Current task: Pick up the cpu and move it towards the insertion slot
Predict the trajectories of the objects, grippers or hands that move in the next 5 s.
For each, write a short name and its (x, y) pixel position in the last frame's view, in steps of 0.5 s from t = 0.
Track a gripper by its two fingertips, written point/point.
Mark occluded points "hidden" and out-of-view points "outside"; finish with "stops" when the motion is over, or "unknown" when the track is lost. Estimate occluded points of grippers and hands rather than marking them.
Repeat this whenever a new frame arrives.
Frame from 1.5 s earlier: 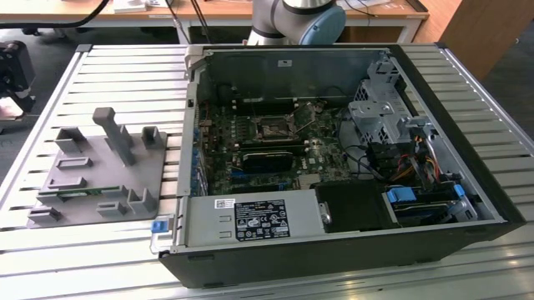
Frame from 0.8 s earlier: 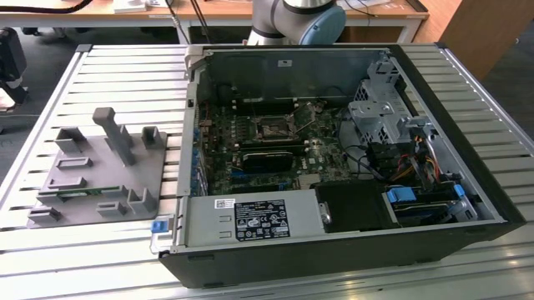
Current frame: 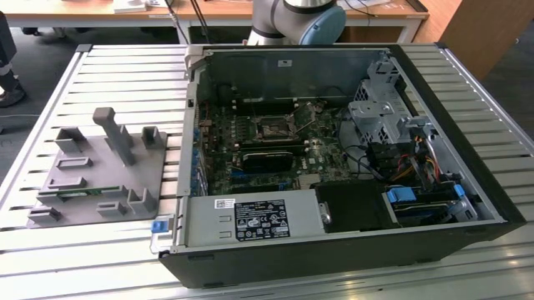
square silver CPU: hidden hidden hidden hidden (17, 87) (27, 87) (37, 86) (47, 85) (54, 85) (64, 84) (74, 83)
black two-finger gripper: (0, 90)/(13, 88) (0, 89)/(20, 87) (0, 88)/(26, 86) (0, 87)/(32, 86) (2, 87)/(39, 85) (11, 86)/(48, 85) (20, 86)/(58, 84) (30, 86)/(68, 84) (37, 85)/(76, 84) (46, 85)/(85, 83) (57, 84)/(95, 82)

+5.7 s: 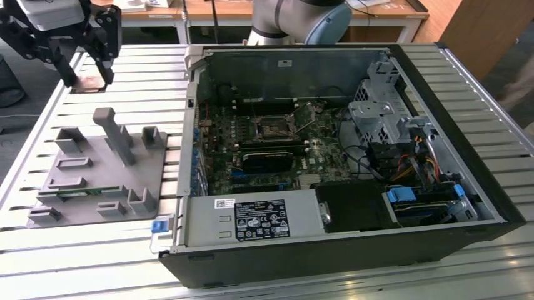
square silver CPU: (88, 82) (97, 82) (106, 81) (117, 80) (129, 79) (140, 78) (149, 77) (158, 75) (167, 74) (176, 73) (185, 72)
black two-finger gripper: (71, 83)/(108, 81) (80, 82)/(117, 80) (90, 82)/(126, 80) (100, 81)/(137, 80) (111, 81)/(148, 79) (122, 80)/(158, 78) (132, 79)/(167, 77) (141, 78)/(176, 76) (150, 77)/(185, 76) (159, 76)/(194, 75) (168, 75)/(203, 73)

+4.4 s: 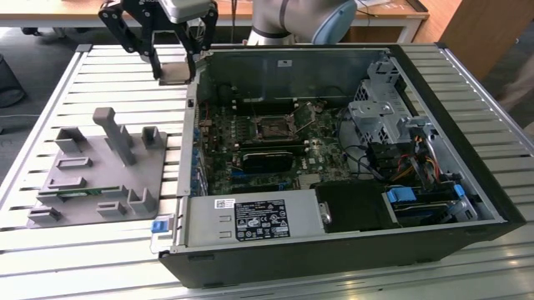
square silver CPU: (174, 73) (183, 72) (192, 71) (201, 70) (210, 68) (218, 66) (224, 64) (230, 62) (237, 61) (243, 59) (250, 58)
black two-finger gripper: (158, 77)/(193, 75) (166, 75)/(201, 73) (175, 74)/(209, 72) (184, 72)/(218, 70) (193, 70)/(227, 68) (201, 68)/(235, 66) (207, 67)/(241, 65) (214, 65)/(247, 64) (221, 63)/(254, 62) (228, 62)/(260, 60) (234, 61)/(266, 59)

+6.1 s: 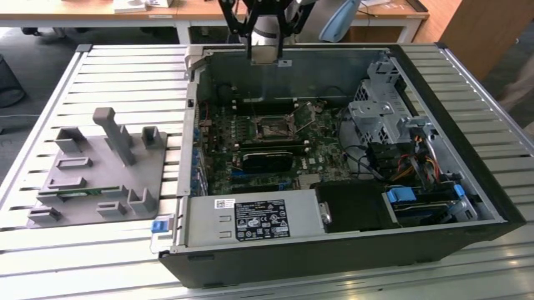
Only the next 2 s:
square silver CPU: (264, 55) (269, 53) (273, 51) (278, 50) (283, 49)
black two-finger gripper: (249, 58)/(280, 57) (253, 56)/(285, 55) (258, 54)/(289, 53) (262, 52)/(293, 51) (268, 51)/(298, 50)

